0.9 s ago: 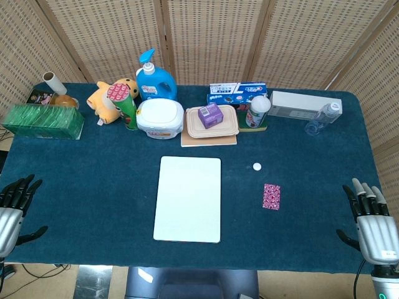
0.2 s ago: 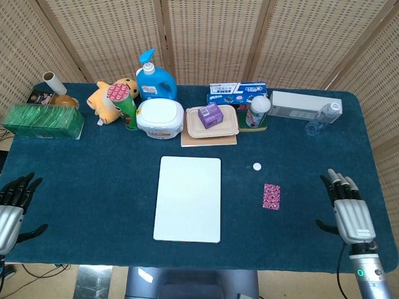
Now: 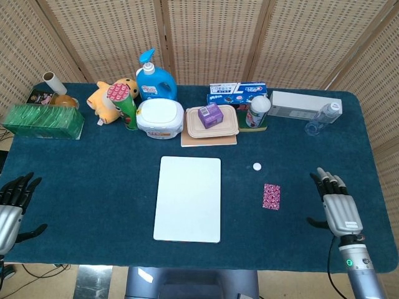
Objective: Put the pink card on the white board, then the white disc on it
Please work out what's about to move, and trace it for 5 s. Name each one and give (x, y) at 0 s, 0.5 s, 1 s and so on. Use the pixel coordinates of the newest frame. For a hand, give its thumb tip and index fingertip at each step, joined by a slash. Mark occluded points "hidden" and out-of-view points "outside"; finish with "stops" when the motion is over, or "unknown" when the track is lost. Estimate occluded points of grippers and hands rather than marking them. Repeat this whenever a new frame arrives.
pink patterned card: (271, 197) (271, 197) (271, 197) (271, 197) (271, 197) (272, 196) (265, 196) (230, 192) (199, 194) (194, 194) (194, 194)
left robot hand: (46, 225)/(41, 178) (44, 225)/(38, 178) (43, 224)/(36, 177) (43, 224)/(36, 176) (43, 224)/(36, 177) (42, 224)/(36, 177) (43, 224)/(36, 176) (41, 223)/(32, 176) (36, 224)/(26, 175) (34, 224)/(23, 176) (37, 225)/(27, 177)
right robot hand: (307, 219)/(310, 174) (291, 216)/(292, 173) (281, 216)/(281, 179) (274, 214)/(274, 182) (271, 211)/(271, 184) (271, 208)/(271, 184) (264, 206)/(263, 185) (230, 201)/(227, 182) (200, 203)/(196, 184) (198, 208)/(191, 179) (218, 192)/(211, 161)

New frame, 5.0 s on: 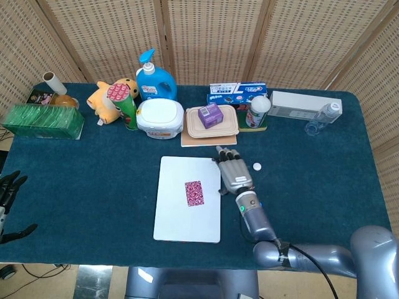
small white disc: (257, 166) (257, 166) (257, 166) (257, 166) (257, 166) (256, 166) (245, 169) (217, 186) (198, 196) stops
left robot hand: (37, 225)/(27, 177) (41, 226)/(33, 178) (43, 225)/(37, 178) (45, 224)/(39, 176) (45, 224)/(39, 176) (44, 224)/(38, 176) (44, 224)/(37, 176) (43, 225)/(36, 177) (42, 226)/(35, 178) stops
right robot hand: (219, 191)/(213, 160) (256, 178)/(254, 154) (261, 174)/(259, 156) (257, 171)/(256, 161) (258, 170)/(258, 161) (257, 170)/(257, 161) (246, 173)/(246, 163) (219, 190)/(217, 180) (200, 201)/(198, 188) (197, 201)/(190, 174) (214, 196)/(207, 163)

